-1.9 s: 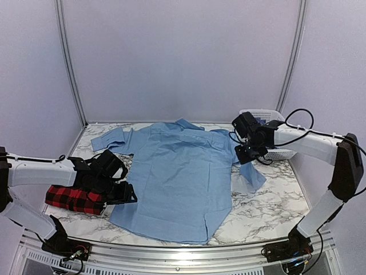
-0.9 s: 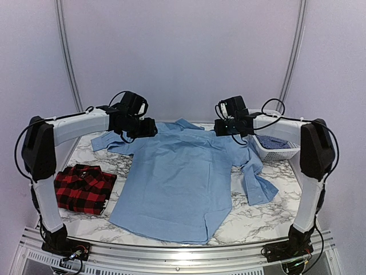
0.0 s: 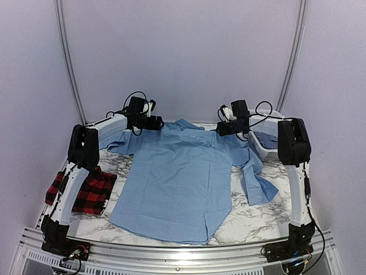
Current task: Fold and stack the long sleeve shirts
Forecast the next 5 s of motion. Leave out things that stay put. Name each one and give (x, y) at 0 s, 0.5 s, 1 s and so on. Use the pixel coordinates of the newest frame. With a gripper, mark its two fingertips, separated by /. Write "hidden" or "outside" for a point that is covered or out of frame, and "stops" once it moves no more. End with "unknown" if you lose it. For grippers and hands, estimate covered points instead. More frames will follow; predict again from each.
light blue long sleeve shirt: (178, 175) (178, 175) (178, 175) (180, 175) (181, 175) (182, 176) (182, 176) (182, 176) (182, 176) (182, 176) (186, 175)
robot's left gripper: (151, 124)/(164, 125) (155, 125)/(166, 126) (151, 126)/(160, 126) (148, 126)/(158, 126) (147, 130)/(158, 129) (163, 122)/(175, 121) (167, 167)/(180, 168) (164, 190)/(178, 191) (162, 194)/(176, 195) (162, 195)/(176, 195) (168, 197)/(182, 198)
robot's right gripper: (217, 131)/(227, 129) (217, 133)/(225, 132) (224, 133)/(224, 133) (234, 130)/(234, 130) (218, 125)/(230, 126) (205, 132)/(215, 131) (208, 130)/(210, 130) (209, 129)/(214, 130) (210, 125)/(216, 126) (204, 136)/(209, 136) (209, 135)/(214, 136)

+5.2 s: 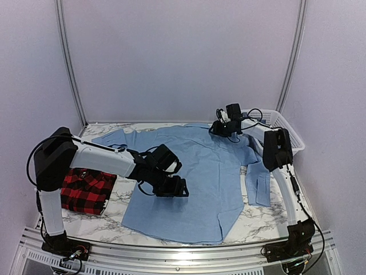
robot's left gripper: (174, 196)/(188, 196) (179, 189)/(194, 188) (157, 193)/(172, 193) (151, 197)/(167, 197) (149, 200)/(164, 200) (149, 200)/(164, 200) (149, 200)/(164, 200) (149, 200)/(164, 200) (148, 200)/(163, 199) (144, 182)/(159, 180) (107, 144)/(120, 137)
robot's right gripper: (210, 132)/(216, 134) (206, 119)/(216, 121) (202, 162)/(214, 161) (196, 225)/(211, 220) (216, 237)/(232, 235) (223, 222)/(243, 221) (218, 218)/(239, 215) (226, 223)/(246, 220) (247, 219)/(267, 219) (240, 215)/(248, 215) (242, 225)/(245, 225)

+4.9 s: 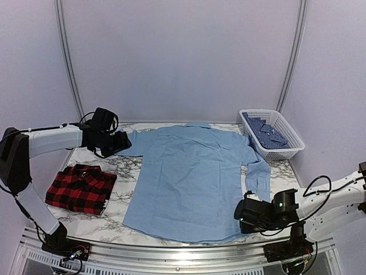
robot's left gripper: (117, 150)/(131, 144) (91, 147)/(102, 140) (90, 144)/(100, 139) (95, 144)/(96, 143) (100, 125)/(100, 125) (141, 121)/(141, 121) (174, 146)/(174, 146) (183, 155)/(183, 155) (187, 161)/(187, 161) (188, 166)/(188, 166) (180, 165)/(188, 166)
robot's right gripper: (243, 224)/(246, 224) (237, 216)/(247, 216) (234, 193)/(244, 192) (226, 189)/(236, 188) (216, 174)/(225, 174) (212, 157)/(223, 159) (192, 154)/(204, 158) (186, 146)/(198, 153) (186, 150)/(195, 156) (188, 158)/(192, 160) (192, 156)/(192, 156)

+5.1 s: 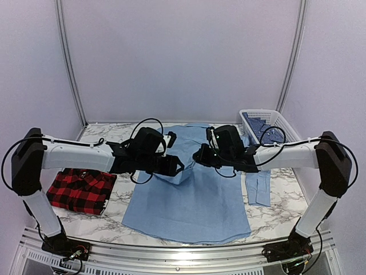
light blue long sleeve shirt: (194, 180) (194, 179) (193, 179) (193, 179) (195, 178) (200, 176) (203, 176) (206, 177) (209, 177) (209, 179) (207, 181)
robot's left gripper: (174, 166)/(183, 167) (134, 187)/(142, 187) (118, 217)/(125, 217) (122, 222)/(125, 222) (127, 221)/(127, 221) (153, 208)/(153, 208) (170, 213)/(170, 213) (173, 220)/(173, 220) (173, 224)/(173, 224) (173, 226)/(179, 229) (150, 187)/(159, 187)
robot's right gripper: (194, 156)/(194, 156) (193, 135)/(193, 135) (195, 140)/(195, 140) (194, 136)/(194, 136) (196, 116)/(196, 116) (227, 94)/(227, 94) (259, 87)/(259, 87) (263, 93)/(263, 93) (261, 97)/(261, 97) (251, 108)/(251, 108) (212, 128)/(212, 128)

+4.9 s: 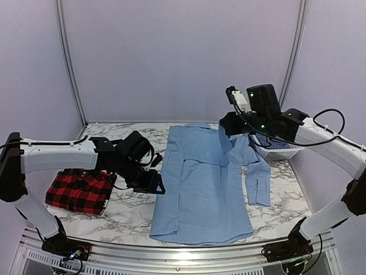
light blue long sleeve shirt: (208, 180) (206, 182) (206, 182) (206, 182) (206, 182) (206, 182) (206, 182) (206, 182) (206, 182) (205, 181) (193, 175)
robot's left gripper: (155, 193)/(165, 193) (138, 182)/(148, 181) (137, 182)/(146, 181) (137, 183)/(147, 182) (138, 183)/(147, 182) (138, 184)/(148, 183) (143, 190)/(153, 189) (159, 148)/(169, 147) (163, 134)/(171, 133) (170, 138)/(171, 138) (151, 134)/(151, 134)
robot's right gripper: (220, 123)/(220, 123) (175, 170)/(175, 170) (161, 195)/(161, 195) (160, 211)/(160, 211) (164, 219)/(164, 219) (159, 223)/(168, 215) (178, 168)/(187, 166) (182, 152)/(189, 152) (194, 154)/(201, 153) (197, 155)/(204, 155) (197, 163)/(204, 162)

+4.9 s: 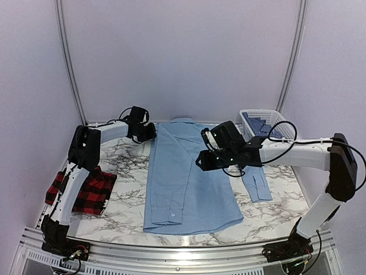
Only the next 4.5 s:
light blue long sleeve shirt: (195, 175) (185, 171) (185, 171) (185, 171) (185, 171) (185, 171) (183, 176) (179, 182) stops
robot's left gripper: (155, 135)/(155, 135) (140, 129)/(149, 125) (132, 158)/(140, 153) (128, 210)/(136, 208) (132, 221)/(139, 220) (137, 224)/(137, 224) (128, 229)/(128, 229) (115, 235)/(120, 235) (115, 211)/(128, 210) (137, 183)/(150, 184)
robot's right gripper: (197, 162)/(204, 162) (202, 174)/(209, 173) (217, 191)/(224, 190) (226, 209)/(233, 207) (229, 213)/(235, 212) (231, 212)/(232, 212) (223, 226)/(223, 226) (221, 236)/(225, 235) (228, 199)/(242, 200) (259, 179)/(270, 184)

